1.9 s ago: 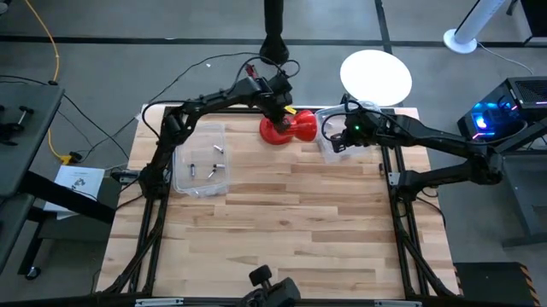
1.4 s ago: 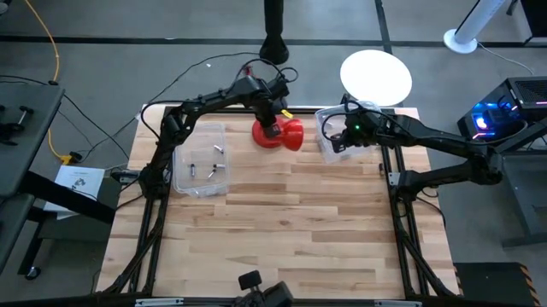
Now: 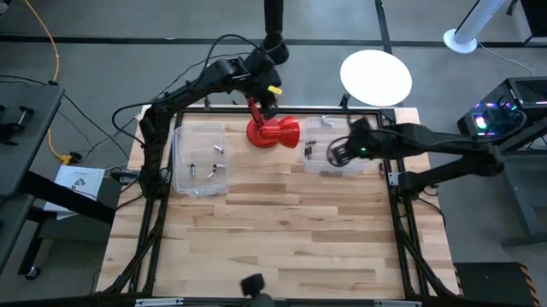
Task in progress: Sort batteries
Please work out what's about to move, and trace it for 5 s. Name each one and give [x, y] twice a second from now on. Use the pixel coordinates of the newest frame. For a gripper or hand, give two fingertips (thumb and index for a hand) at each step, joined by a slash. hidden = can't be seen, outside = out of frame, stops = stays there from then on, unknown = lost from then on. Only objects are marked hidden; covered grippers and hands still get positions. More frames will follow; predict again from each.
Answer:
clear bin with dark batteries: [338, 146] [338, 146] [338, 146] [338, 143] [335, 140] [327, 140] [327, 140] [327, 140] [326, 138] stops
robot's left gripper: [275, 103]/[275, 103] [299, 122]/[299, 122] [275, 120]/[275, 120] [249, 121]/[249, 121] [226, 110]/[226, 110] [222, 105]/[222, 105] [220, 95]/[220, 95] [219, 93]/[219, 93] [226, 85]/[226, 85] [229, 85]/[229, 85] [222, 80]/[222, 80]
robot's right gripper: [341, 146]/[341, 146] [379, 137]/[379, 137] [378, 143]/[378, 143] [384, 161]/[384, 161] [368, 148]/[368, 148] [393, 142]/[393, 142] [387, 157]/[387, 157] [376, 167]/[382, 166] [378, 174]/[386, 173] [376, 174]/[384, 174] [379, 177]/[381, 177]

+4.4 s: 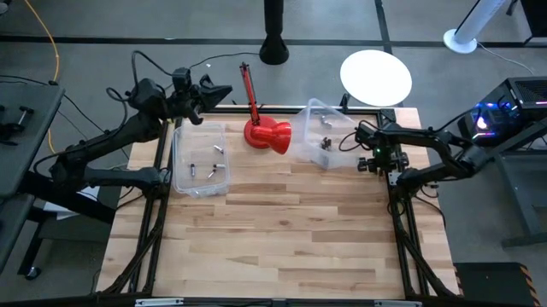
clear bin with dark batteries: [326, 135] [325, 135] [323, 136] [322, 139] [322, 139] [322, 139] [322, 139] [322, 139] [327, 145] [335, 158] [338, 162]
robot's left gripper: [232, 88]/[232, 88] [223, 81]/[223, 81] [214, 76]/[214, 76] [215, 76]/[215, 76] [220, 71]/[220, 71] [222, 68]/[222, 69] [253, 64]/[253, 64] [257, 65]/[257, 65] [252, 89]/[252, 89] [254, 114]/[254, 114] [251, 100]/[251, 100]
robot's right gripper: [377, 175]/[385, 174] [378, 178]/[381, 177] [381, 166]/[382, 166] [384, 154]/[385, 154] [360, 116]/[361, 116] [326, 126]/[333, 123] [307, 107]/[314, 104] [291, 96]/[291, 96] [294, 114]/[294, 114] [303, 156]/[303, 156] [336, 93]/[336, 93]

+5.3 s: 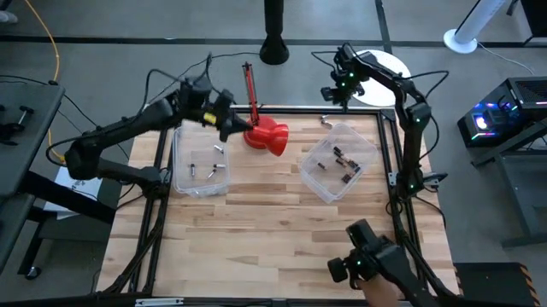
small silver battery: [327, 125] hidden hidden [327, 125] [320, 118] [250, 125] [220, 143] [215, 166] [210, 169] [203, 171] [199, 172]
operator's right hand: [358, 282]/[374, 274] [352, 289]/[368, 282] [347, 296]/[361, 291] outside outside outside outside outside [313, 298]/[323, 289] [330, 289]/[345, 283] [333, 292]/[348, 286]
robot's left gripper: [253, 127]/[253, 127] [239, 134]/[239, 134] [237, 137]/[237, 137] [237, 137]/[237, 137] [233, 110]/[233, 110] [209, 71]/[209, 71] [209, 73]/[209, 73] [209, 73]/[209, 73] [210, 72]/[210, 72] [224, 76]/[224, 76] [227, 80]/[227, 80]
robot's right gripper: [333, 104]/[333, 104] [326, 118]/[326, 118] [326, 128]/[330, 125] [325, 130]/[328, 127] [323, 114]/[324, 113] [248, 120]/[248, 120] [220, 149]/[221, 148] [213, 158]/[215, 153] [252, 109]/[256, 101] [322, 94]/[330, 92] [321, 117]/[328, 114]

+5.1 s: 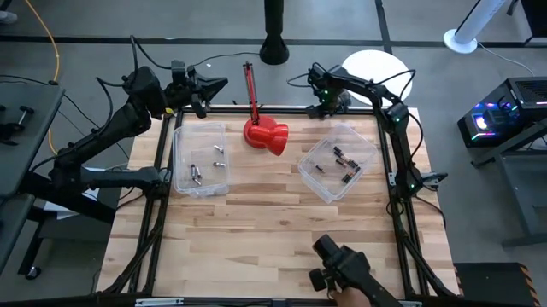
small silver battery: [325, 117] hidden hidden hidden [325, 117] [328, 120] hidden hidden hidden hidden [357, 145]
robot's left gripper: [227, 80]/[227, 80] [227, 80]/[227, 80] [228, 82]/[228, 82] [229, 84]/[229, 84] [229, 84]/[229, 84] [229, 85]/[229, 85] [229, 86]/[229, 86] [230, 85]/[230, 85] [236, 88]/[236, 88] stops
robot's right gripper: [322, 119]/[330, 117] [320, 122]/[326, 120] [318, 113]/[324, 112] [319, 119]/[325, 117] [313, 116]/[319, 115] [314, 121]/[319, 120] [333, 110]/[339, 107] [365, 138]/[371, 137] [382, 143]/[389, 144] [379, 151]/[385, 154] [375, 148]/[381, 149]

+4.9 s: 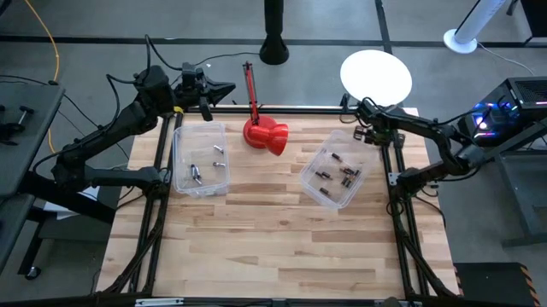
red desk lamp: [264, 129] [264, 129] [264, 129] [264, 129] [264, 129] [264, 129] [264, 129] [264, 129] [264, 129] [256, 129] [250, 129]
small silver battery: [357, 145] [357, 146] [359, 146] [359, 148] [359, 148] [360, 148] [352, 146] [313, 139] [273, 131] [237, 144] [210, 152]
robot's left gripper: [235, 85]/[235, 85] [235, 85]/[235, 85] [235, 85]/[235, 85] [240, 86]/[240, 86] [241, 87]/[241, 87] [241, 87]/[241, 87] [230, 77]/[230, 77] [209, 67]/[209, 67] [206, 63]/[206, 63] [173, 82]/[173, 82] [163, 97]/[163, 97]
robot's right gripper: [374, 142]/[380, 144] [376, 157]/[381, 158] [373, 148]/[377, 149] [380, 160]/[385, 159] [375, 155]/[380, 155] [373, 159]/[378, 159] [374, 152]/[374, 152] [349, 116]/[349, 116] [274, 130]/[274, 130] [209, 141]/[209, 141] [208, 160]/[211, 156]

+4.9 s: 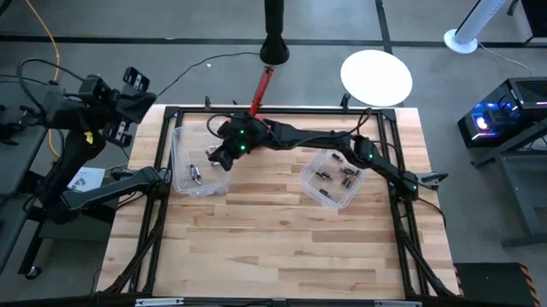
clear bin with dark batteries: [338, 169] [338, 169] [338, 169] [338, 169] [339, 169] [339, 170] [334, 164] [329, 159] [327, 156] stops
small silver battery: [197, 172] [197, 172] [197, 172] [199, 171] [203, 167] [211, 165] stops
small silver battery: [209, 153] [215, 147] hidden hidden hidden [225, 143] stops
robot's left gripper: [158, 94]/[158, 94] [187, 107]/[187, 107] [218, 129]/[218, 129] [210, 142]/[210, 142] [229, 131]/[229, 131] [225, 115]/[225, 115] [222, 104]/[222, 104] [216, 133]/[216, 133] [219, 151]/[219, 151] [218, 150]/[218, 150] [220, 161]/[220, 161]
robot's right gripper: [209, 159]/[211, 157] [229, 131]/[232, 121] [282, 97]/[286, 86] [285, 100]/[291, 89] [303, 112]/[310, 101] [325, 139]/[334, 131] [336, 150]/[344, 143] [314, 132]/[321, 126] [312, 132]/[317, 124] [320, 136]/[327, 129] [331, 151]/[338, 144]

